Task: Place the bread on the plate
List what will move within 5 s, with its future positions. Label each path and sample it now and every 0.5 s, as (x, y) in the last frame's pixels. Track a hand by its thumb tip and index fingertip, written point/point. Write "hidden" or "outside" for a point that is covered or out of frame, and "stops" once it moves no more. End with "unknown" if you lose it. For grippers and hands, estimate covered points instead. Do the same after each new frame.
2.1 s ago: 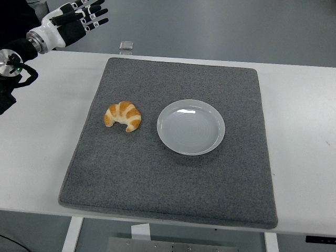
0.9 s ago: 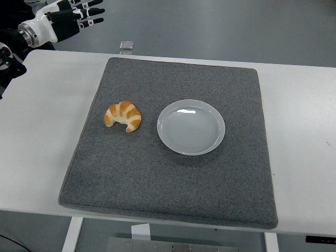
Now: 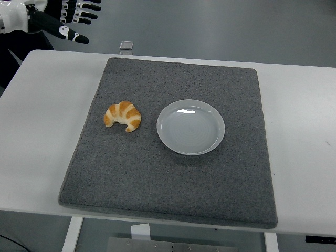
croissant: (123, 115) (123, 115) (123, 115) (123, 115) (123, 115) (123, 115) (122, 113) (121, 108) (116, 67) (128, 39) (157, 33)
white and black robot hand: (88, 41)/(102, 0) (95, 102)/(117, 62) (116, 121)/(134, 82) (123, 125)/(139, 88) (122, 125)/(139, 90) (124, 128)/(141, 96) (125, 123)/(139, 101) (122, 116)/(136, 100) (120, 76)/(131, 60) (131, 50)/(145, 33) (159, 44)/(176, 28)

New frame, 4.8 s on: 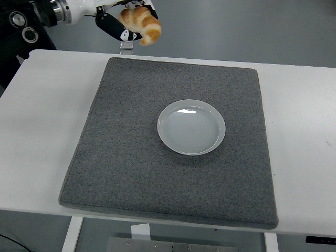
croissant: (139, 25) (186, 46) (181, 80) (184, 108) (188, 118) (191, 123) (190, 120) stops
white and black robot hand: (142, 36)/(158, 19) (186, 58)/(205, 42) (181, 90)/(200, 77) (183, 116)/(201, 105) (188, 125)/(204, 115) (191, 129)/(207, 118) (189, 130)/(211, 110) (185, 124)/(213, 90) (182, 78)/(200, 33) (145, 24)/(143, 0) (108, 13)/(104, 0)

